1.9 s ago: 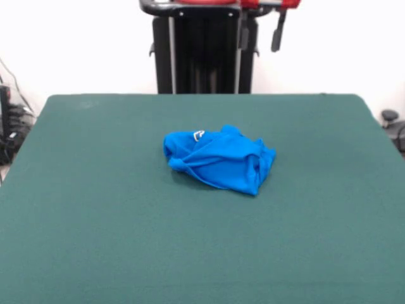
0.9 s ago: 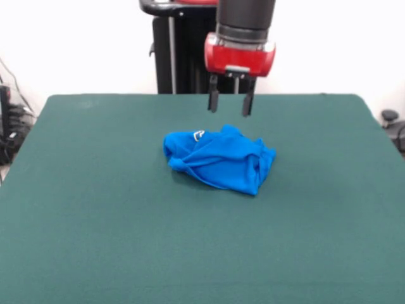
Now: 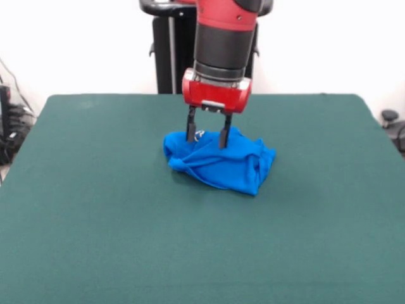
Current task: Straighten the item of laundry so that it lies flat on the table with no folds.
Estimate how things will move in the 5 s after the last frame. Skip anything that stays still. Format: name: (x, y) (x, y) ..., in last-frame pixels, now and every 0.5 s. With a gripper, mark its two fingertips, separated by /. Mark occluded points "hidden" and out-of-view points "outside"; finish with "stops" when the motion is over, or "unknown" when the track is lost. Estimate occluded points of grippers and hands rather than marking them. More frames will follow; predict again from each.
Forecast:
gripper: (219, 146)/(195, 141) (207, 158)/(184, 152) (205, 163)/(182, 157) (207, 164)/(184, 158) (212, 164)/(189, 158) (209, 160)/(186, 154) (191, 154)/(169, 146) (173, 148)/(152, 140) (167, 146)/(147, 138) (176, 149)/(157, 143) (191, 155)/(173, 150)

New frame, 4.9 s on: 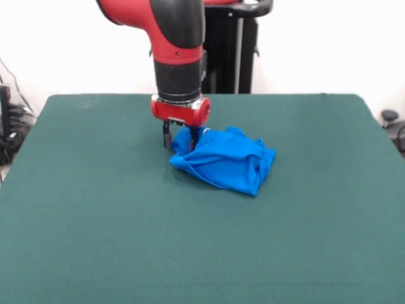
blue shirt: (224, 158) (226, 159) (231, 157) (238, 145) (245, 119) (256, 99) (275, 81) (290, 70) (287, 68) (235, 70) (184, 71)
gripper: (187, 154)/(169, 149) (189, 155)/(189, 155) (200, 152)/(200, 152) (211, 125)/(211, 125) (229, 85)/(229, 85) (244, 56)/(244, 56) (268, 28)/(268, 28) (286, 7)/(286, 7) (280, 3)/(280, 3) (230, 5)/(230, 5) (172, 4)/(172, 4)

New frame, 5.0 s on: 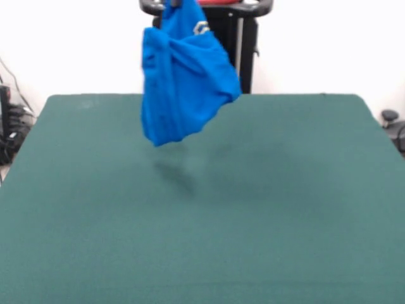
blue shirt: (184, 71) (148, 94) (144, 123) (149, 147) (157, 157) (165, 156) (172, 152) (179, 153) stops
gripper: (172, 4)/(172, 4) (129, 21)/(129, 21) (125, 49)/(125, 49) (136, 79)/(136, 79) (155, 93)/(155, 93) (172, 92)/(172, 92) (188, 91)/(188, 91) (202, 93)/(182, 86) (211, 90)/(190, 83) (208, 92)/(188, 86) (201, 98)/(181, 91)

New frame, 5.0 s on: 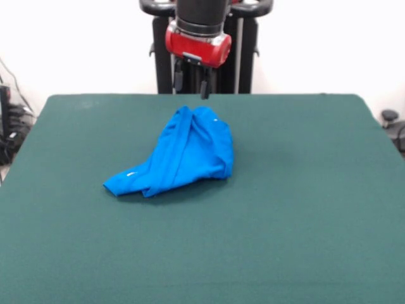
blue shirt: (181, 154) (181, 154) (181, 154) (181, 154) (181, 154) (182, 154) (189, 158) (187, 156) (178, 152) (188, 146) (209, 124)
gripper: (201, 98)/(181, 91) (197, 101)/(177, 94) (186, 108)/(166, 100) (179, 130)/(160, 123) (192, 145)/(173, 138) (192, 145)/(178, 140) (196, 144)/(196, 144) (198, 142)/(198, 142) (194, 131)/(194, 131) (203, 118)/(203, 118) (227, 79)/(227, 79)

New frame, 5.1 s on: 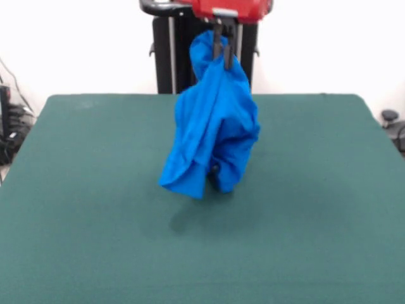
blue shirt: (213, 119) (170, 96) (105, 106) (35, 110) (62, 79) (17, 68) (16, 67) (9, 82) (11, 89) (10, 98) (8, 109)
gripper: (226, 72)/(226, 72) (179, 28)/(179, 28) (108, 3)/(108, 3) outside outside outside outside outside outside outside outside

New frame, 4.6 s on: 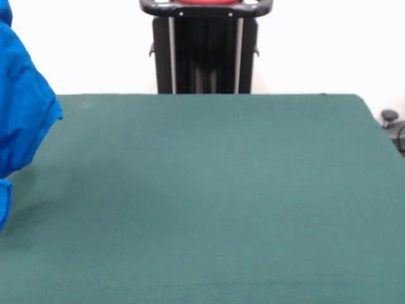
blue shirt: (10, 100) (7, 112) (4, 121) (4, 123) (19, 123) (53, 126) (82, 134) (97, 143) (114, 152) (147, 158) (189, 159)
gripper: outside outside outside outside outside (57, 30)/(57, 30) (94, 43)/(94, 43) (137, 66)/(137, 66) (170, 84)/(170, 84) (198, 87)/(198, 87) (249, 90)/(249, 90)

